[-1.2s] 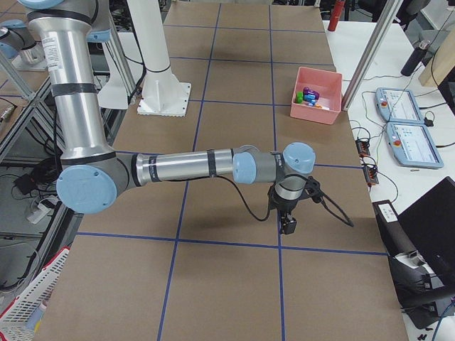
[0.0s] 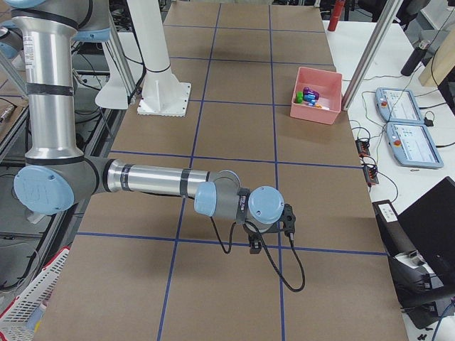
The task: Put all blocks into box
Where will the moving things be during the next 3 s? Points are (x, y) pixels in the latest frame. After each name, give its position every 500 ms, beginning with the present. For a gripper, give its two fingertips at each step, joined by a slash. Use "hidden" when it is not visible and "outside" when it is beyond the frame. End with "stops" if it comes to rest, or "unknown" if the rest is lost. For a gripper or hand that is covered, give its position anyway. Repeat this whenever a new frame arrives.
robot's right gripper: (251, 218)/(253, 244) (255, 223)/(257, 249) (259, 221)/(262, 247) (259, 217)/(261, 244) stops

